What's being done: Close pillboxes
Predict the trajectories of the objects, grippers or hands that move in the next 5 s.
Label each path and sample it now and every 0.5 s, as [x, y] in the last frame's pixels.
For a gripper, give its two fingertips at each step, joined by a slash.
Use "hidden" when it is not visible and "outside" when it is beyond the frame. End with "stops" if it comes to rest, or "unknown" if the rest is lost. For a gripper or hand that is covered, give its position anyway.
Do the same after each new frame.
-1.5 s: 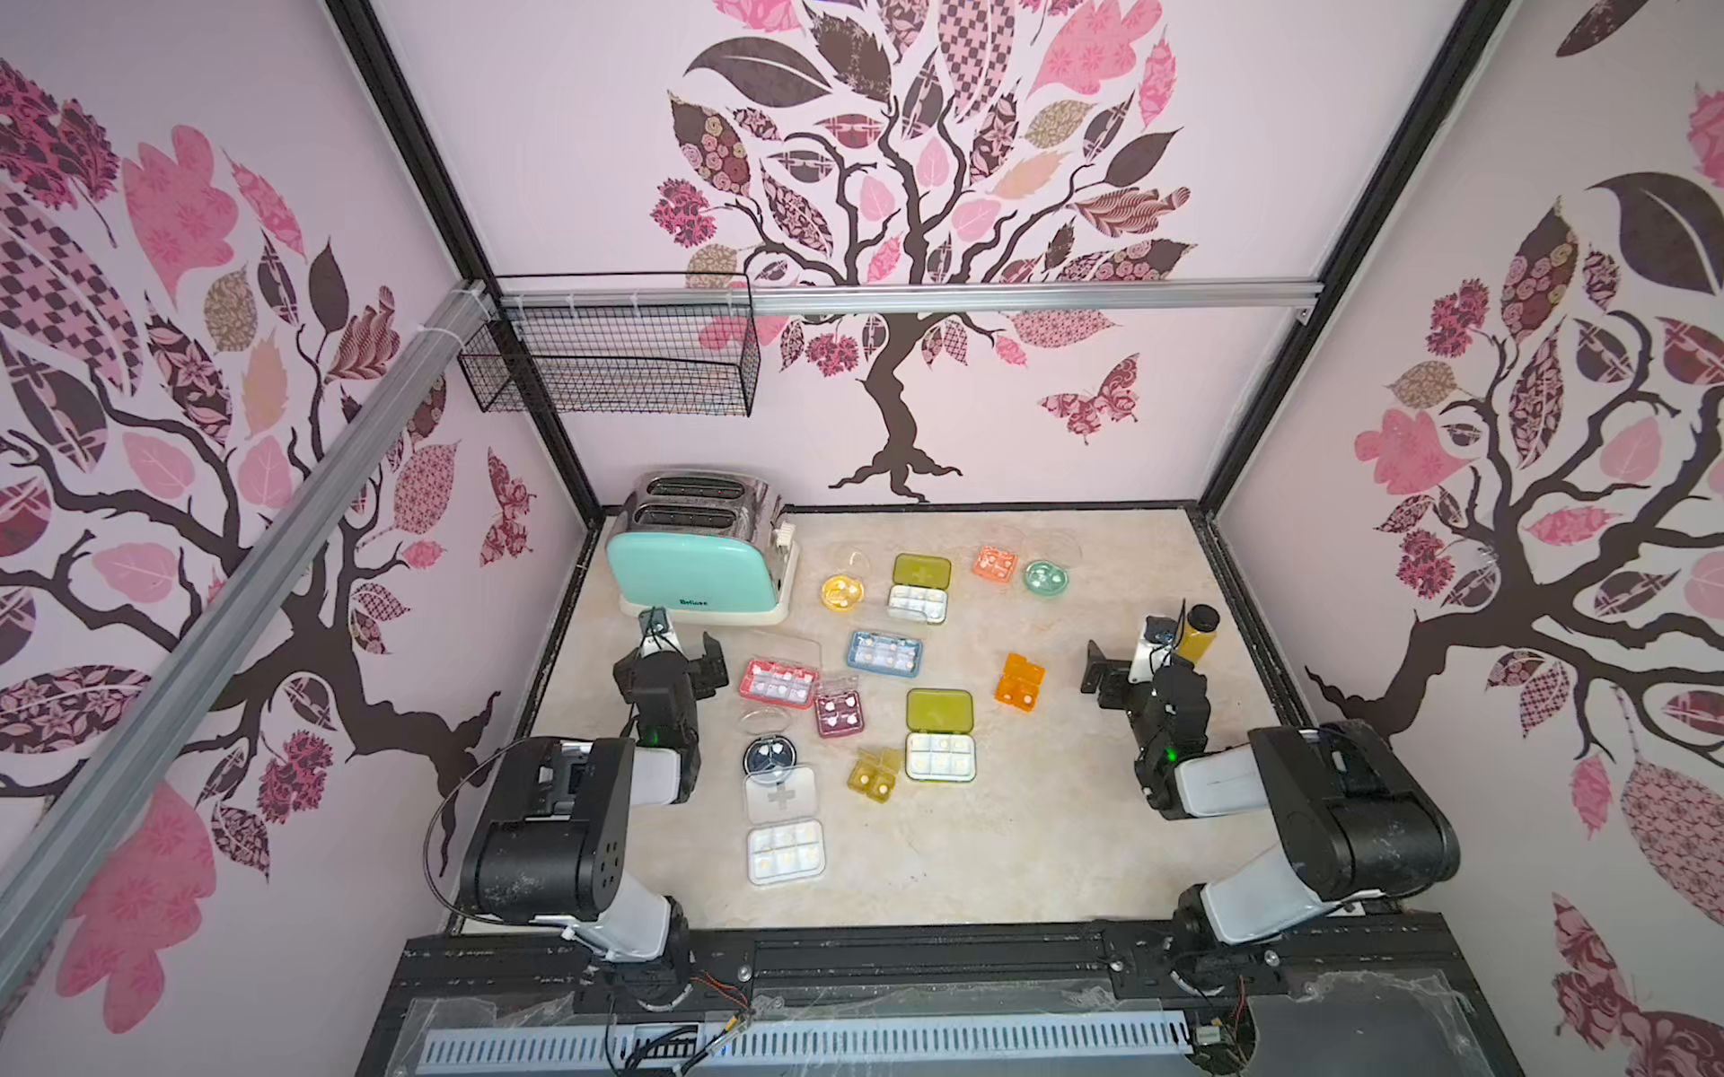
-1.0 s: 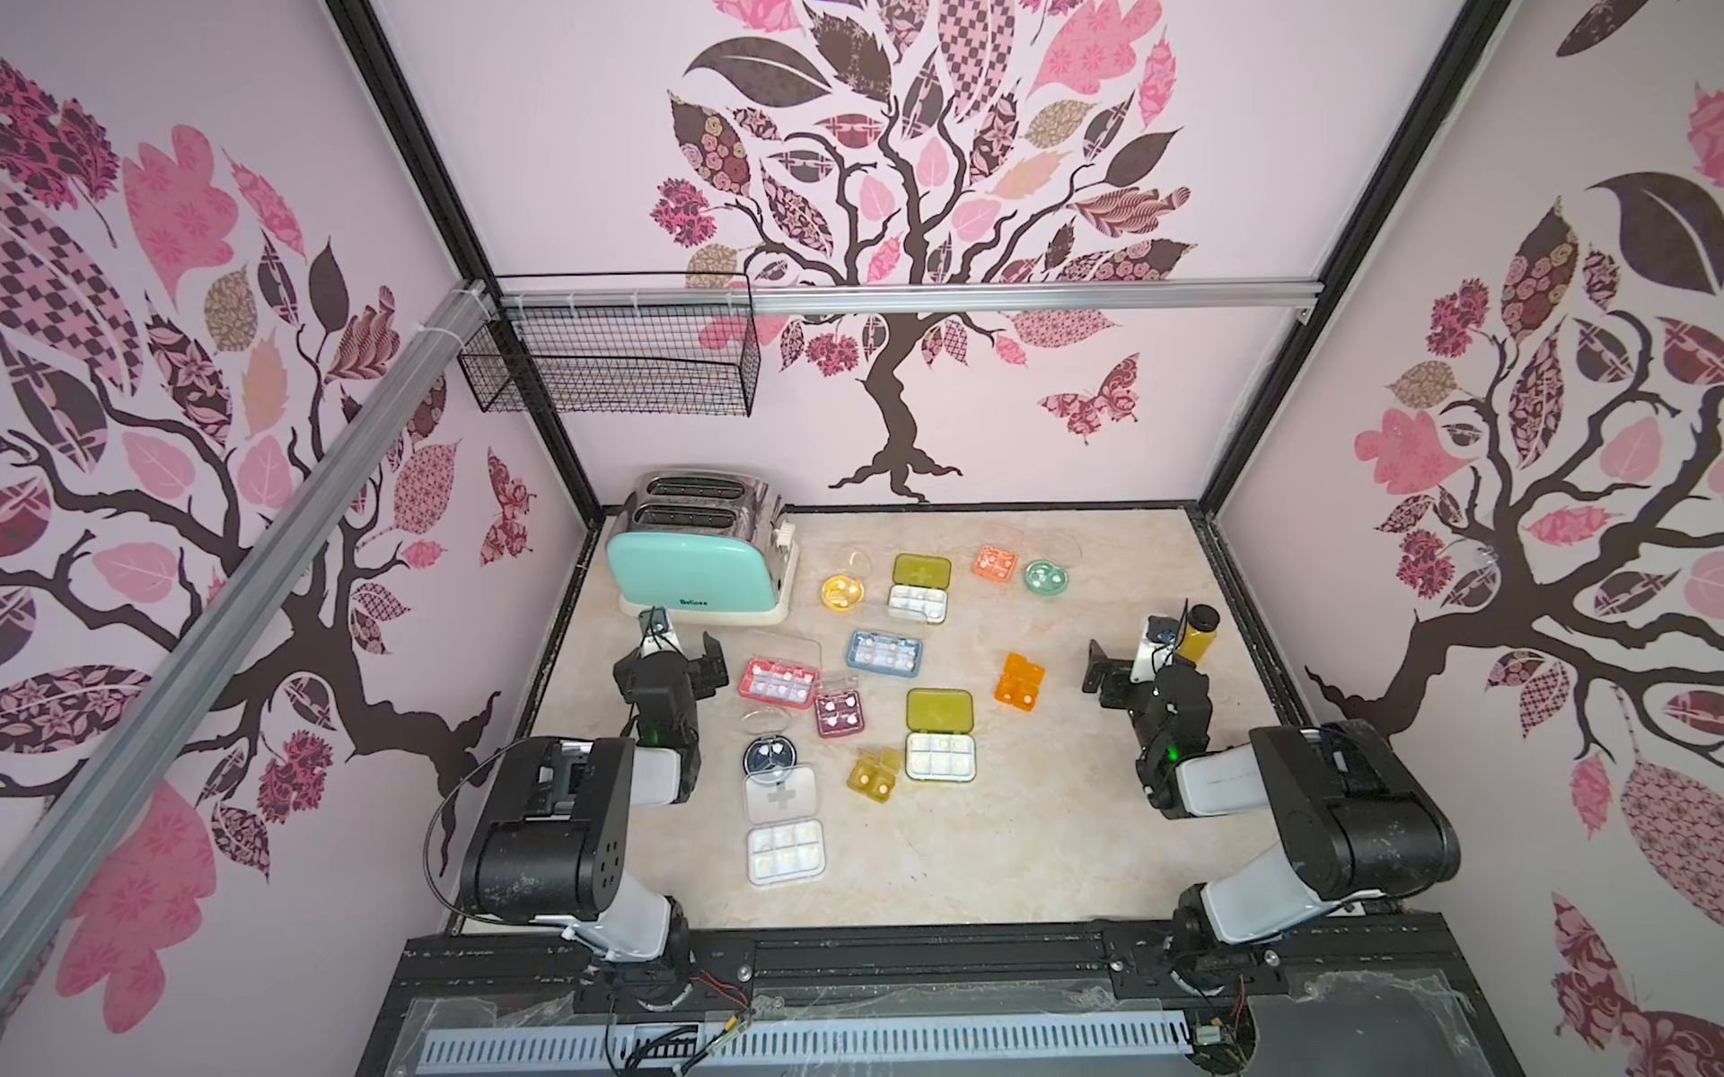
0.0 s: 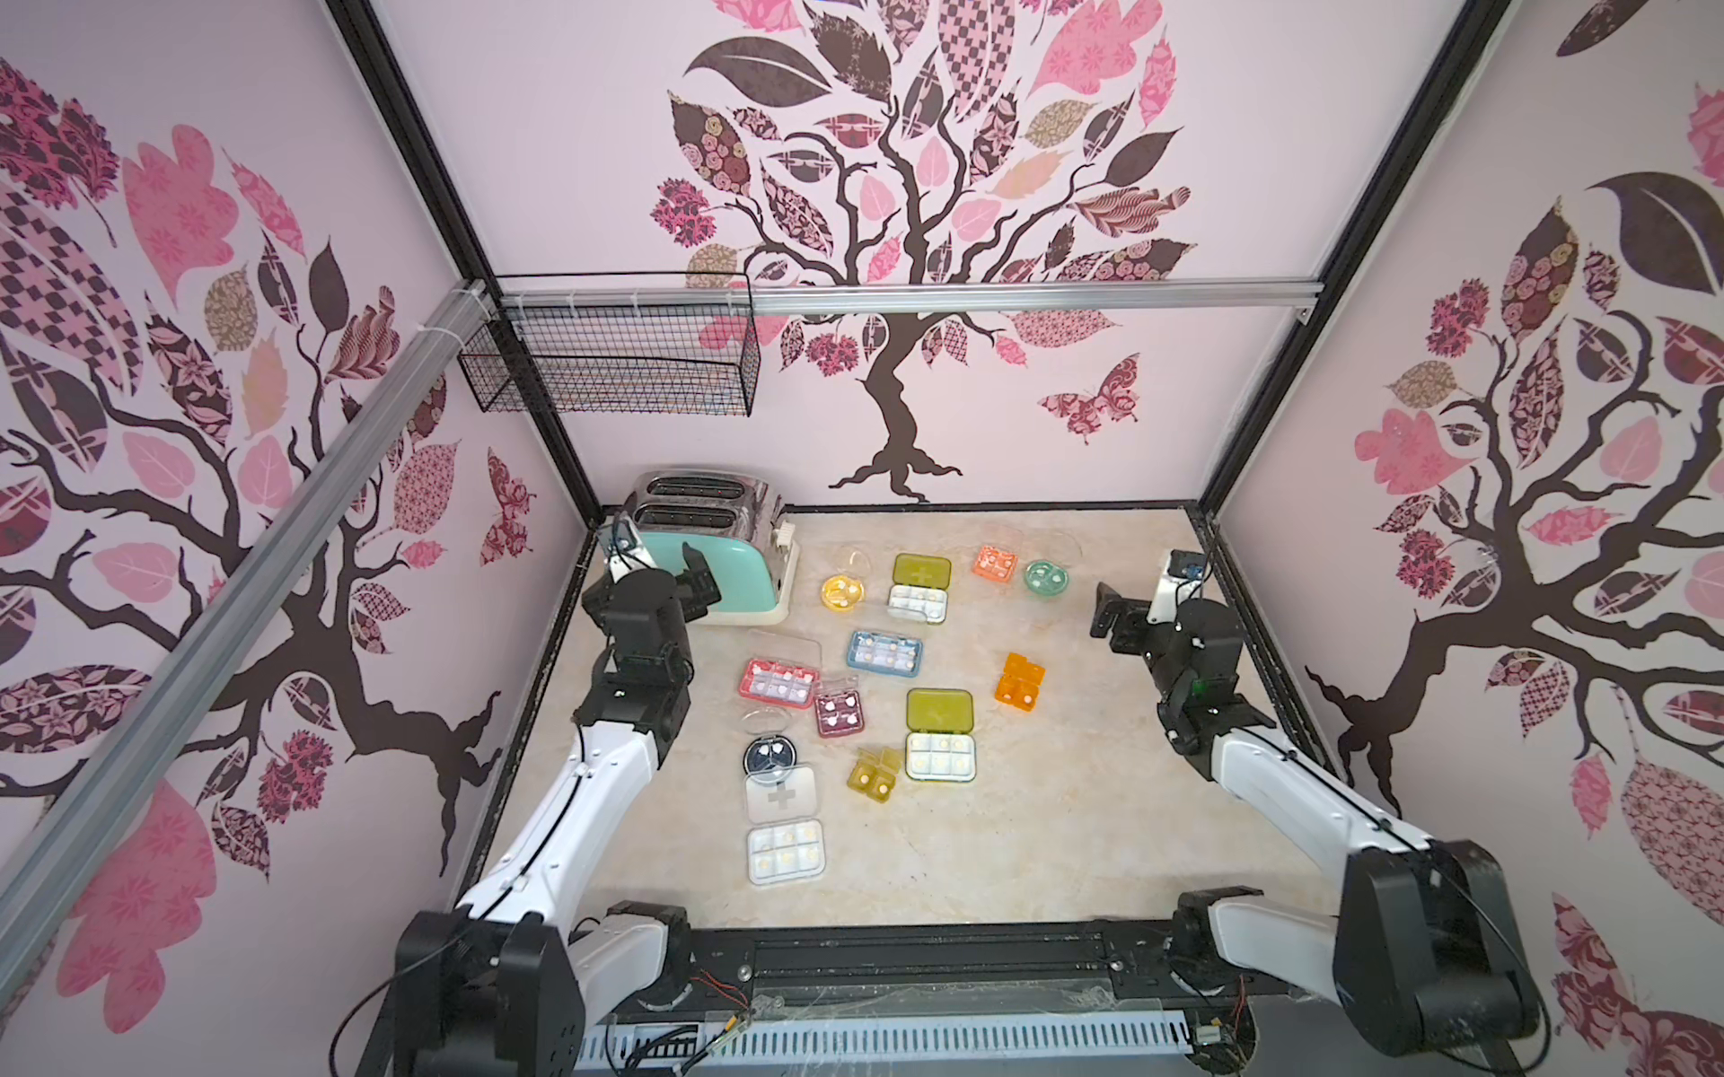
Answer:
robot's left gripper: [615, 575]/[688, 550] [761, 644]/[815, 639] [812, 769]/[847, 761] [828, 776]/[849, 771] [853, 772]/[866, 770] stops
robot's right gripper: [1099, 588]/[1165, 596] [1016, 676]/[1072, 678] [990, 736]/[1032, 737] [986, 742]/[1012, 745] [981, 744]/[1013, 747] [980, 747]/[1006, 751] [935, 734]/[953, 734] [916, 741]/[930, 740] [900, 753]/[913, 751] [896, 729]/[903, 727] [896, 743]/[902, 742]

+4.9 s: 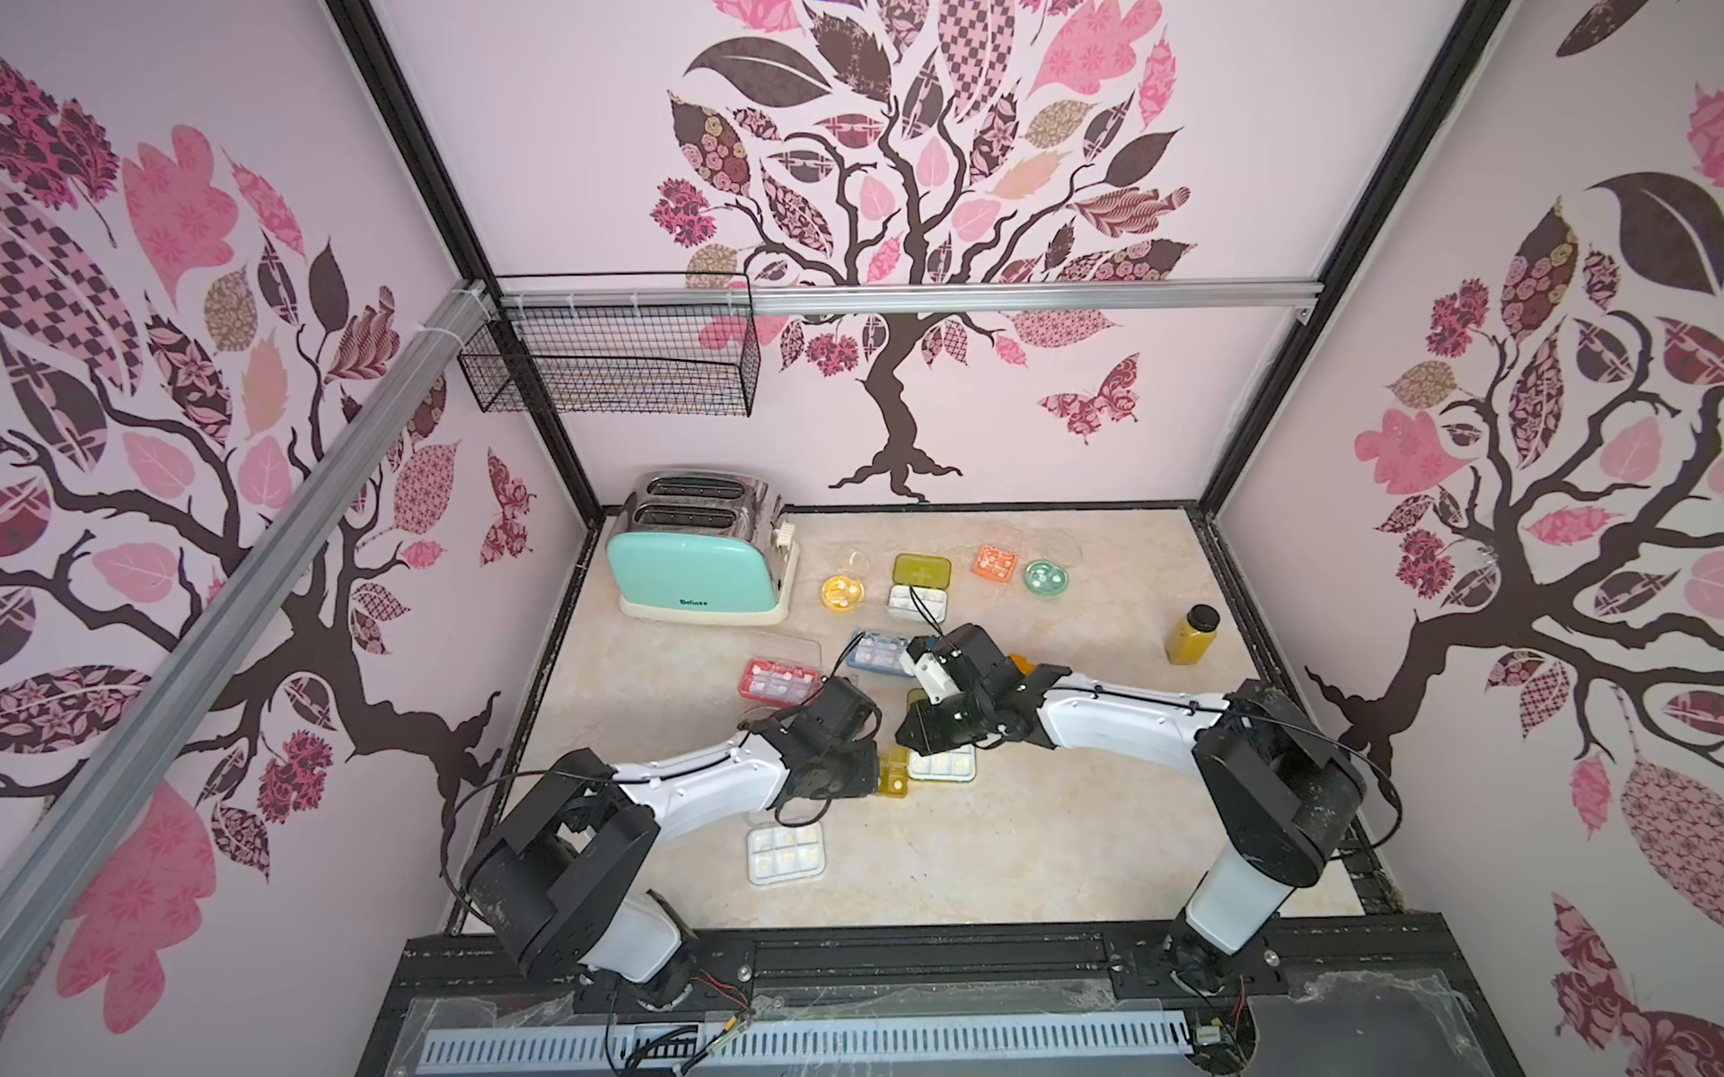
robot's left gripper: [863, 776]/[871, 776] [862, 775]/[870, 775] [861, 777]/[868, 776] [861, 777]/[868, 776] [861, 776]/[868, 776] [854, 776]/[878, 776] [838, 751]/[869, 747] [842, 734]/[873, 729] [841, 753]/[872, 750] [844, 763]/[869, 761] [850, 769]/[865, 768]
robot's right gripper: [895, 740]/[901, 739] [891, 766]/[906, 761] [890, 786]/[908, 781] [890, 793]/[906, 789] [887, 792]/[905, 789] [885, 788]/[905, 784] [881, 779]/[899, 777] stops

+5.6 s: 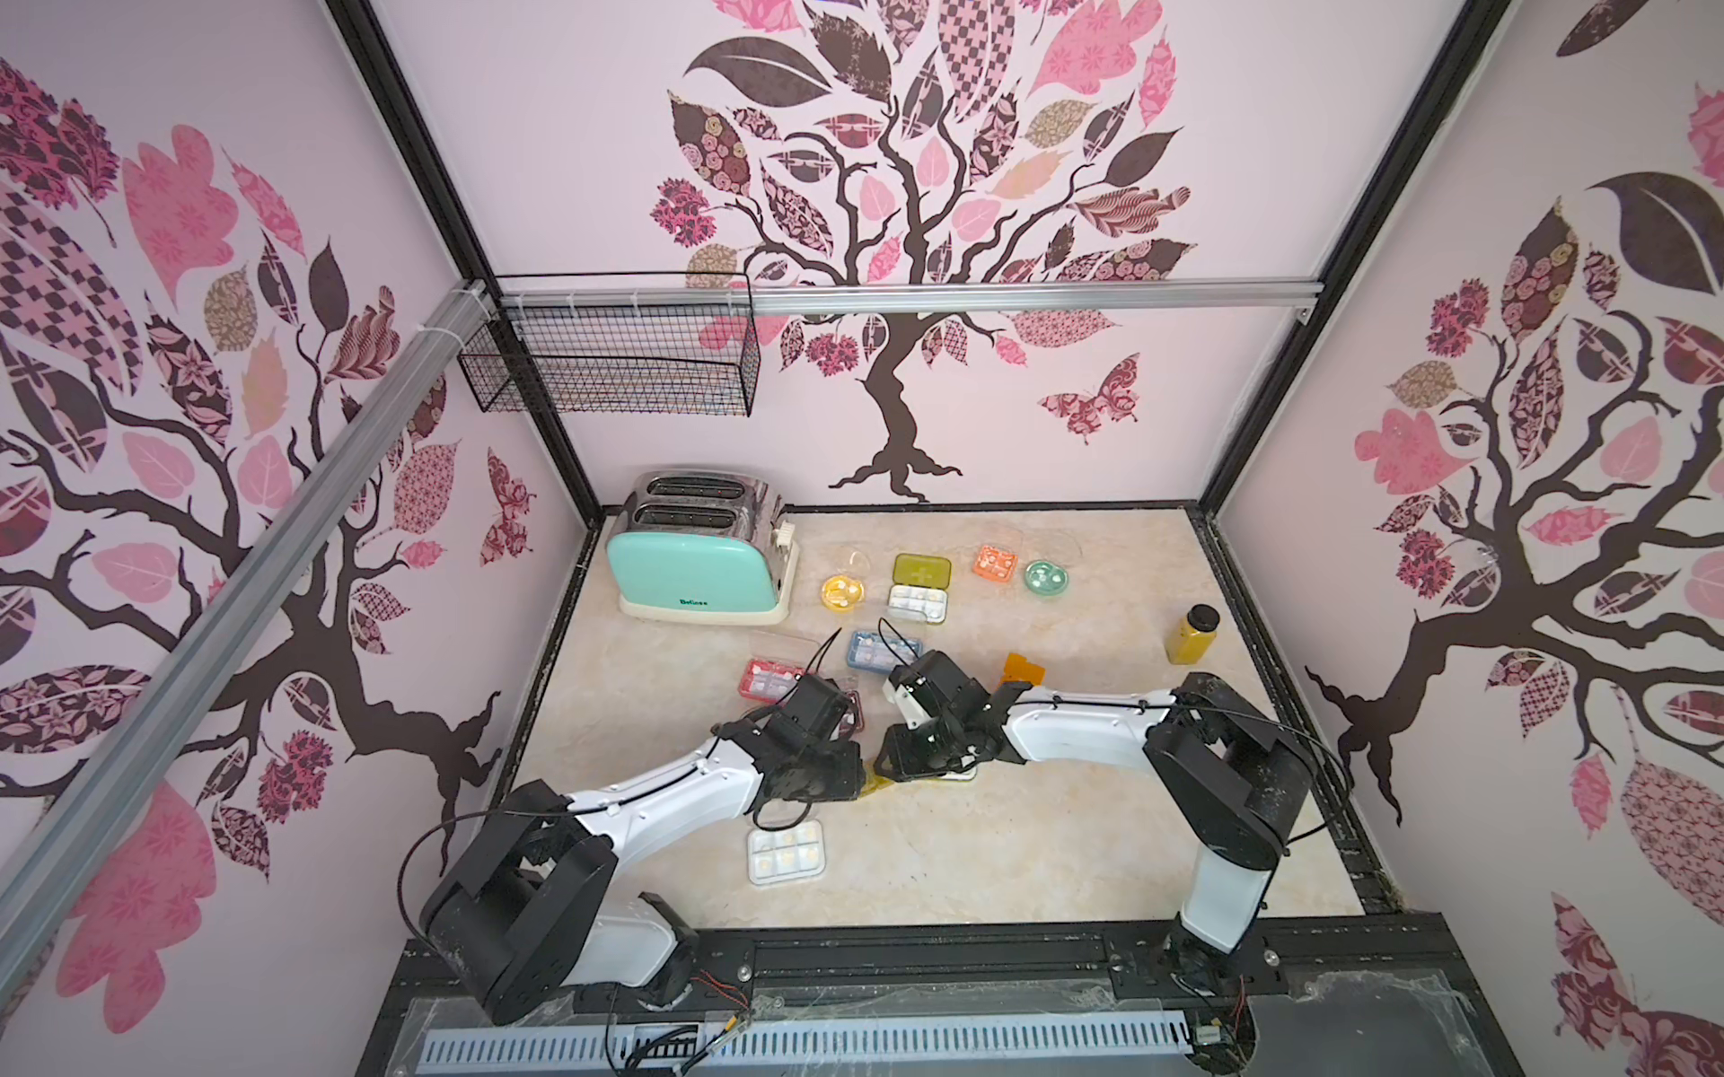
robot's left gripper: [846, 781]/[865, 780] [849, 786]/[869, 785] [844, 784]/[870, 784] [790, 728]/[832, 725] [767, 731]/[811, 728] [765, 729]/[809, 727] [765, 729]/[809, 727] [763, 728]/[807, 726] [759, 727]/[803, 725] [761, 727]/[805, 726] [815, 745]/[857, 747]
robot's right gripper: [875, 771]/[891, 769] [873, 771]/[889, 769] [874, 771]/[897, 768] [867, 760]/[922, 743] [852, 782]/[910, 751] [851, 790]/[903, 758] [853, 784]/[896, 758] [856, 783]/[895, 759] [861, 764]/[899, 741] [1000, 644]/[1043, 640] [1097, 652]/[1137, 660]

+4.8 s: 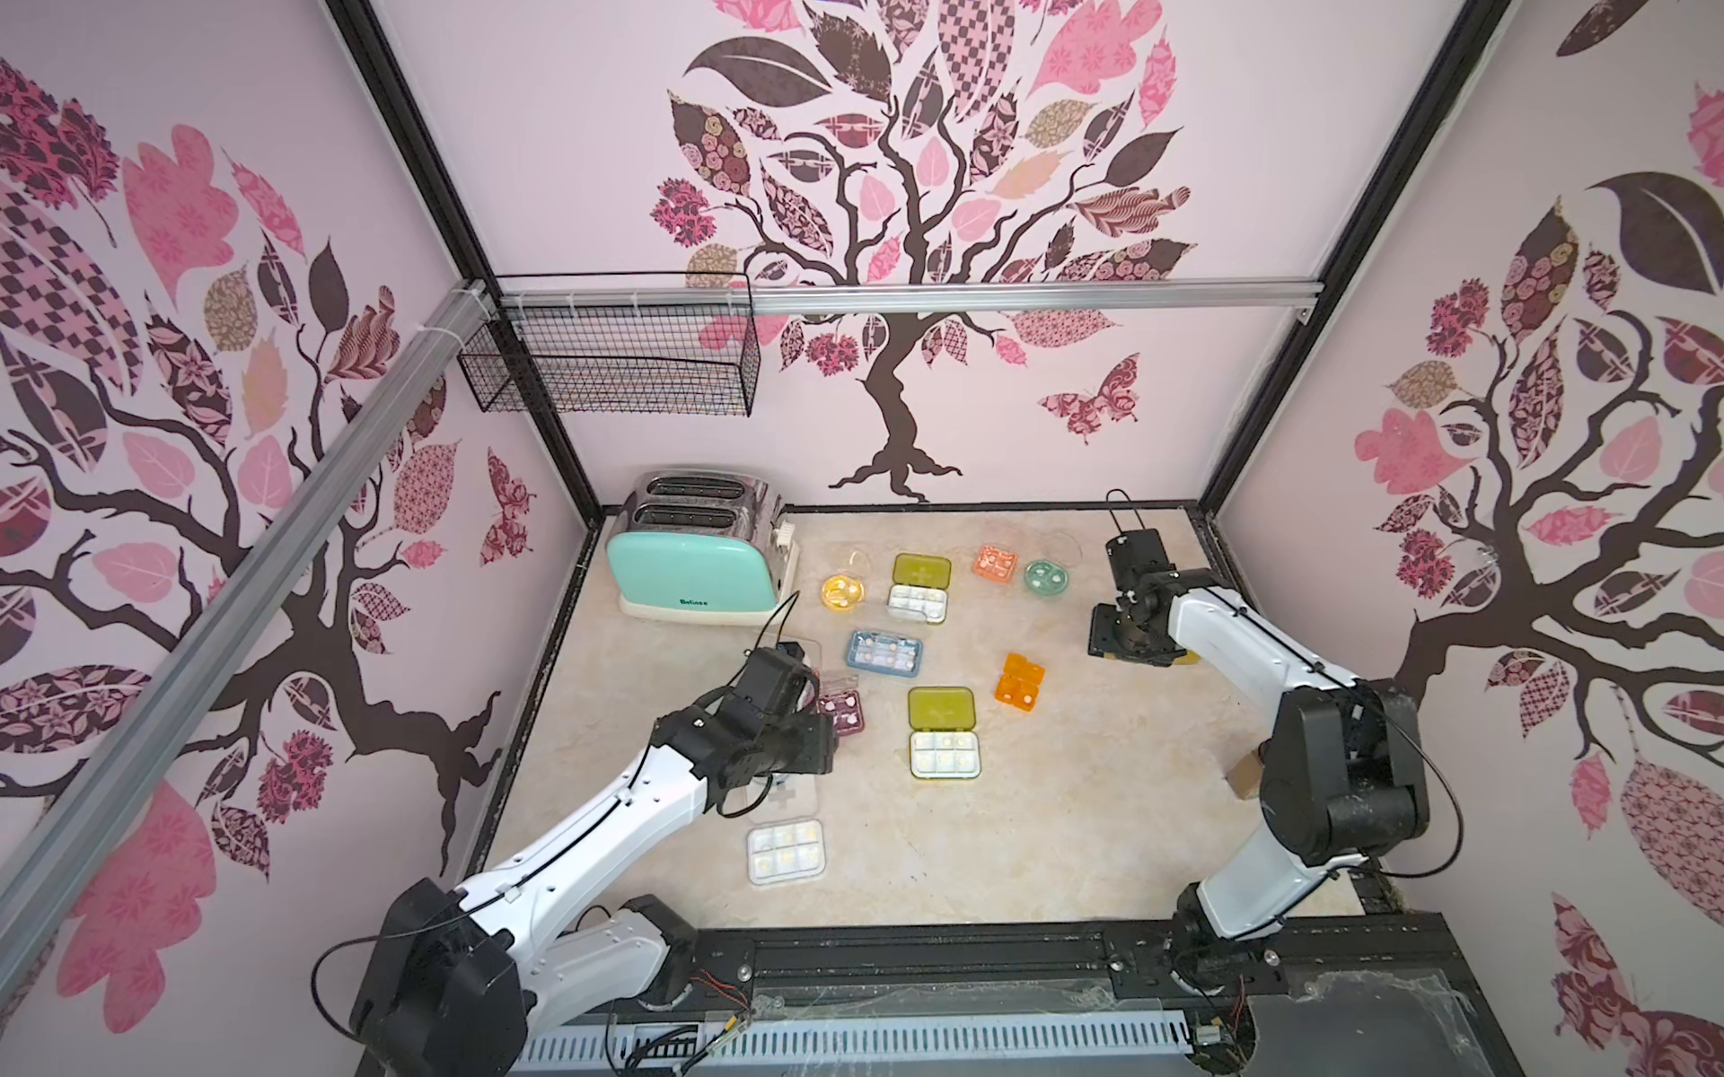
small orange pillbox: [1018, 681] [1018, 681] [1018, 681] [1018, 681] [1019, 681] [1022, 681] [1025, 681] [1034, 688] [1004, 758] [972, 802] [958, 802]
robot's left gripper: [792, 739]/[835, 741] [820, 745]/[860, 746] [825, 750]/[865, 751] [842, 744]/[881, 743] [854, 737]/[892, 735] [857, 739]/[894, 738] [858, 742]/[895, 741] [858, 742]/[895, 741] [851, 764]/[886, 761] [855, 785]/[887, 780] [874, 805]/[907, 801]
robot's right gripper: [1096, 644]/[1138, 651] [1086, 657]/[1125, 665] [1077, 656]/[1126, 665] [1060, 656]/[1098, 667] [1030, 696]/[1048, 702] [1028, 697]/[1043, 702] [1034, 697]/[1041, 699] [1048, 692]/[1050, 693] [1031, 772]/[1033, 772] [1002, 806]/[1004, 806] [971, 808]/[988, 807]

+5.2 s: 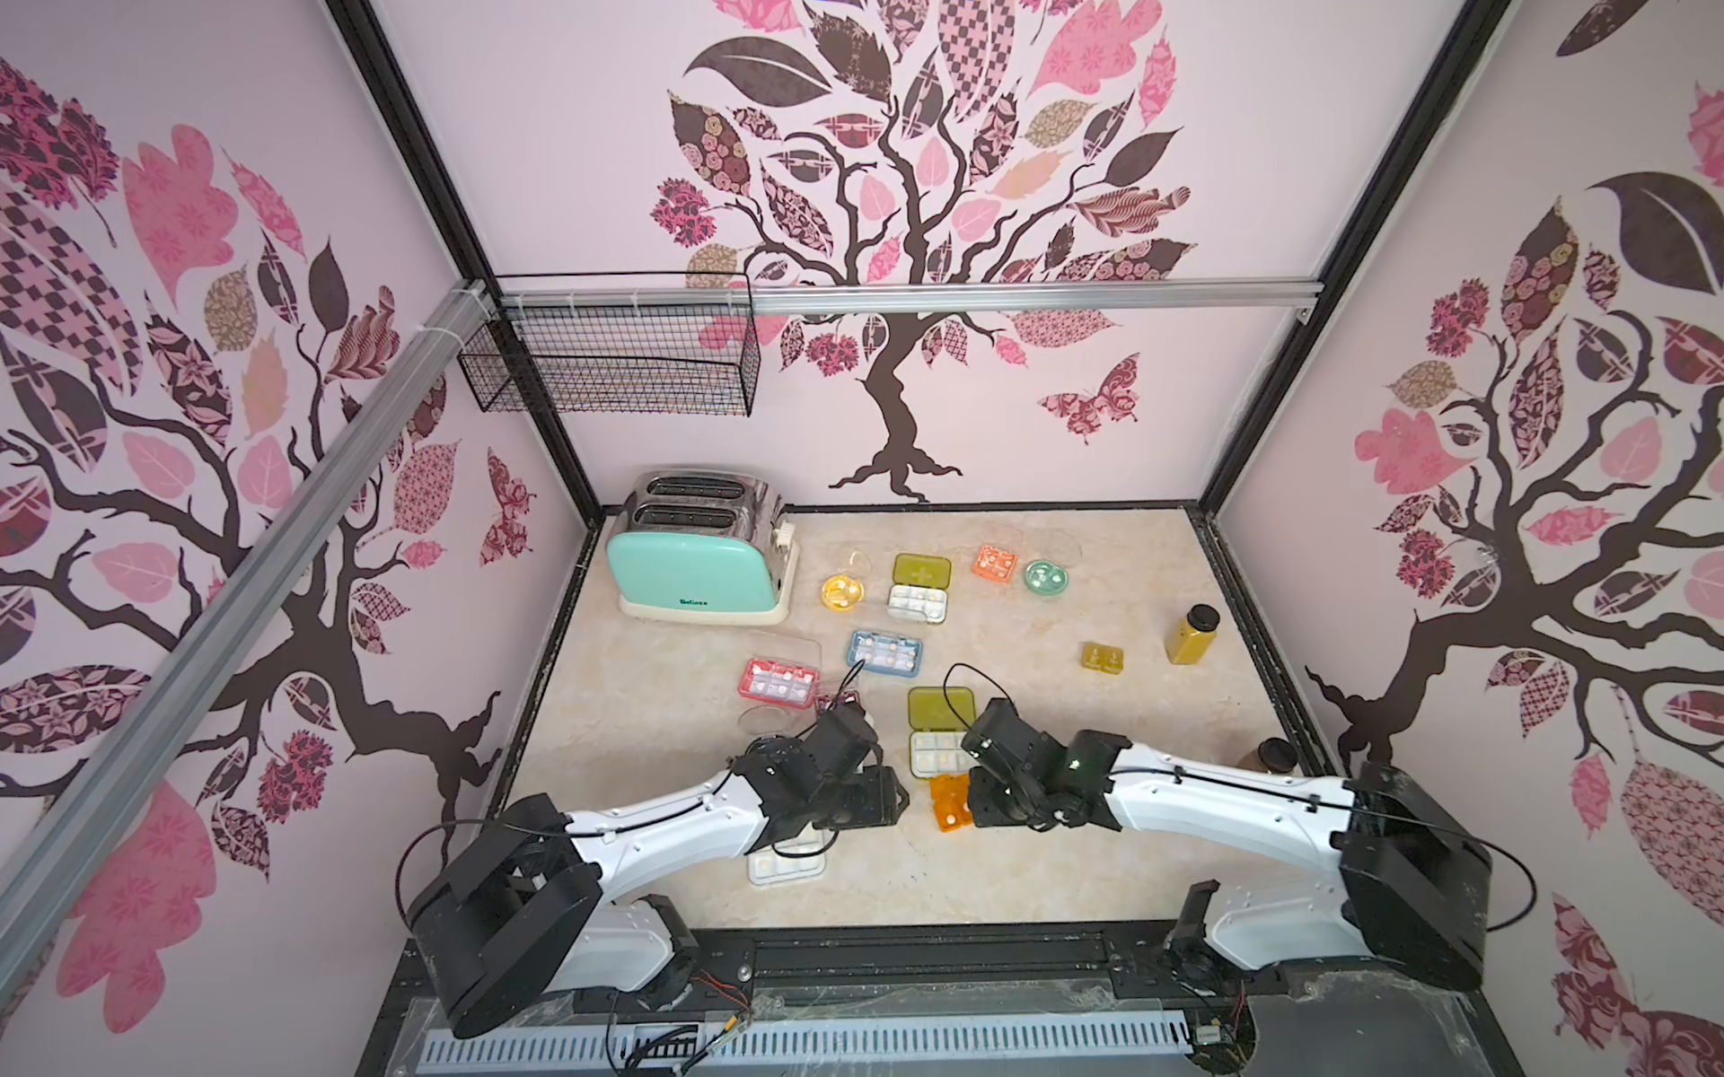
robot's left gripper: [875, 806]/[908, 802] [905, 819]/[937, 815] [918, 826]/[946, 823] [919, 819]/[941, 817] [920, 816]/[940, 813] [924, 809]/[943, 807] [925, 811]/[944, 810] [929, 813]/[946, 812] [929, 813]/[945, 811] [933, 798]/[952, 797] [927, 844]/[945, 840]
robot's right gripper: [969, 803]/[995, 802] [978, 772]/[999, 772] [956, 763]/[971, 763] [959, 774]/[970, 774] [971, 796]/[983, 795] [971, 803]/[986, 802] [967, 813]/[985, 813] stops

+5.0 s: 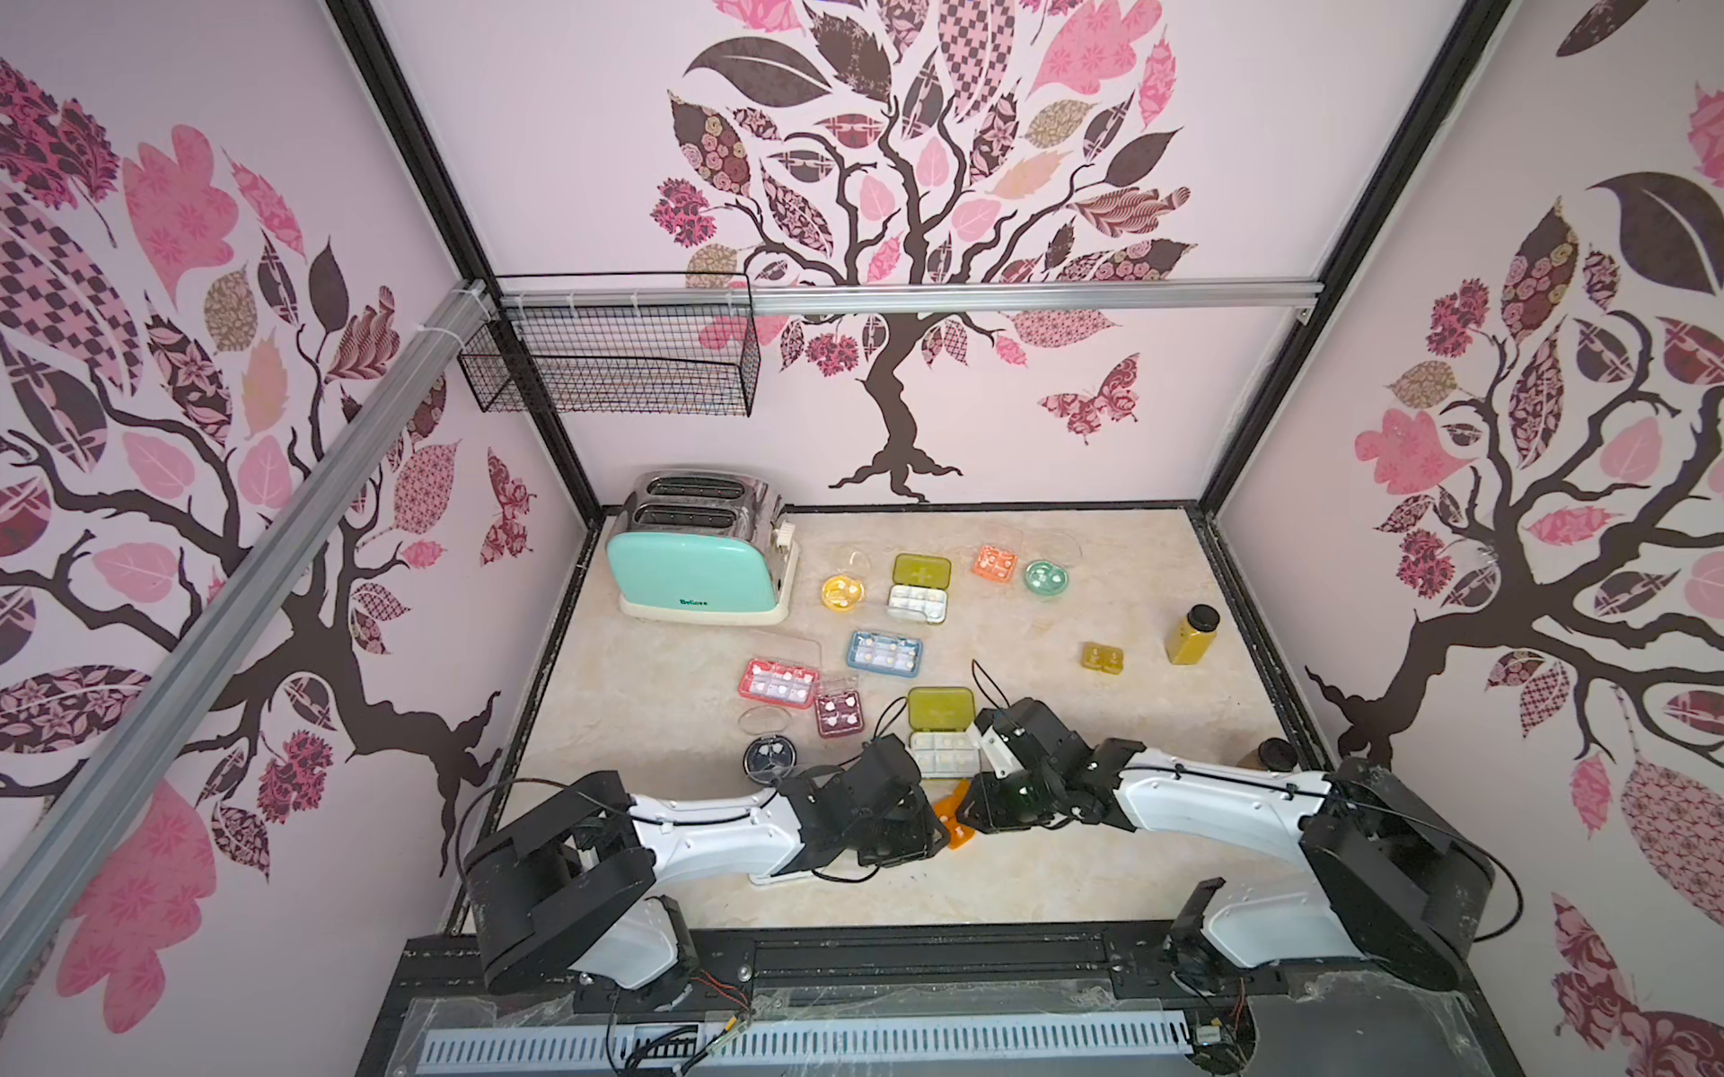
robot's left gripper: [930, 845]/[948, 840] [941, 846]/[955, 842] [953, 842]/[958, 841] [949, 840]/[960, 837] [952, 837]/[959, 835] [934, 795]/[954, 790] [919, 807]/[935, 802] [933, 824]/[939, 823] stops
robot's right gripper: [958, 817]/[971, 816] [958, 816]/[971, 816] [957, 814]/[970, 813] [960, 819]/[975, 818] [962, 819]/[975, 818] [968, 802]/[990, 800] [983, 774]/[996, 773] [981, 780]/[988, 779] [980, 781]/[984, 781] [963, 801]/[969, 800] [957, 805]/[965, 803]

